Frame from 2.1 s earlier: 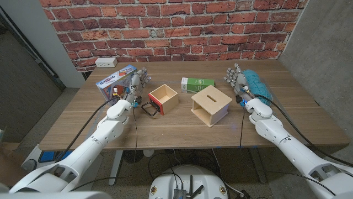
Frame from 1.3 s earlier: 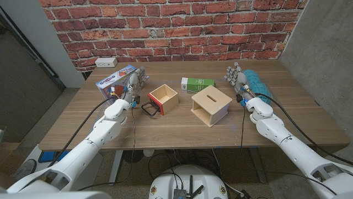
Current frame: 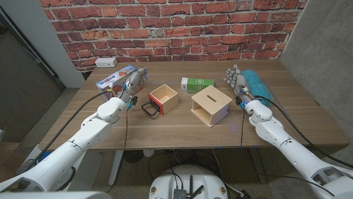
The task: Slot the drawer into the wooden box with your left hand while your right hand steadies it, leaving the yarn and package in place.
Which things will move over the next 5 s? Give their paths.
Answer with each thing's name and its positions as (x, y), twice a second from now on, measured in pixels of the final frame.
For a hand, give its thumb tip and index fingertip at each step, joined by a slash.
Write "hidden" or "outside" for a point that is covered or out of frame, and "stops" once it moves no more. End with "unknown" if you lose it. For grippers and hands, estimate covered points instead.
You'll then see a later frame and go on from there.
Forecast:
left robot hand: (149, 76)/(147, 67) (148, 76)/(149, 67) (147, 76)/(150, 68) (146, 77)/(151, 69) (147, 80)/(152, 72) (148, 84)/(153, 74) (143, 87)/(153, 78) (144, 92)/(156, 82) (144, 97)/(158, 86) (147, 101)/(161, 90) (150, 103)/(163, 93)

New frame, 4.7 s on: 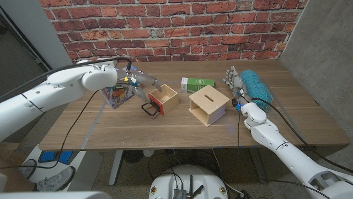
left robot hand: (148, 102)/(162, 92) (151, 104)/(164, 94) (155, 106)/(165, 96) (156, 107)/(166, 98) (156, 107)/(166, 100) (155, 107)/(165, 101) (155, 107)/(163, 102) (155, 106)/(163, 102) stops

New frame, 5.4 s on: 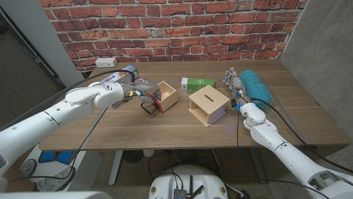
wooden drawer with red front and black handle: (162, 97) (162, 95) (162, 95) (163, 97) (165, 101) (167, 104) (169, 107) (171, 110) (173, 112) (176, 114) (179, 116)
left robot hand: (154, 103)/(160, 101) (154, 100)/(159, 99) (154, 100)/(160, 98) (156, 102)/(161, 100) (157, 106)/(163, 104) (158, 109)/(164, 107) (160, 113)/(166, 110) (161, 116)/(167, 113) (163, 118)/(169, 116) (166, 120)/(172, 117) (169, 122)/(175, 118)
right robot hand: (223, 81)/(227, 71) (223, 80)/(226, 70) (222, 79)/(226, 69) (223, 78)/(226, 69) (222, 78)/(225, 69) (222, 78)/(223, 69) (222, 79)/(222, 69) (224, 80)/(223, 71) (223, 83)/(222, 74) (221, 87)/(221, 78) (218, 92)/(219, 82)

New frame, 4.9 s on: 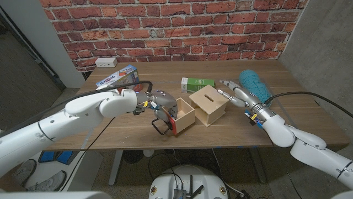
wooden drawer with red front and black handle: (178, 116) (181, 117) (183, 119) (184, 119) (185, 119) (186, 119) (187, 118) (187, 118) (188, 117) stops
left robot hand: (168, 122)/(174, 118) (171, 122)/(177, 119) (172, 123)/(179, 121) (173, 123)/(180, 121) (175, 124)/(181, 122) (176, 123)/(182, 121) (176, 122)/(182, 120) (177, 121)/(183, 119) (178, 122)/(185, 120) (179, 122)/(187, 120) (180, 123)/(188, 120)
right robot hand: (218, 91)/(220, 81) (217, 98)/(219, 86) (217, 106)/(218, 92) (217, 110)/(217, 96) stops

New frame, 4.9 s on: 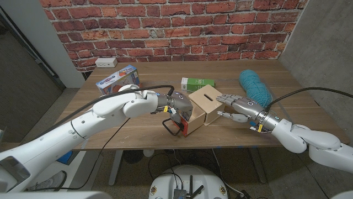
wooden drawer with red front and black handle: (190, 117) (190, 117) (190, 117) (191, 115) (192, 115) (192, 115) (192, 114) (193, 113) (194, 112) stops
left robot hand: (180, 123)/(188, 120) (180, 122)/(188, 120) (180, 122)/(188, 119) (181, 121)/(188, 118) (181, 122)/(189, 118) (182, 123)/(189, 118) (183, 122)/(190, 117) (183, 120)/(191, 115) (184, 120)/(191, 114) (185, 118)/(192, 113) (185, 117)/(193, 112)
right robot hand: (218, 113)/(216, 98) (217, 112)/(216, 98) (217, 112)/(216, 98) (217, 111)/(216, 97) (218, 111)/(217, 97) (218, 110)/(217, 96) (218, 109)/(218, 95) (219, 108)/(219, 94) stops

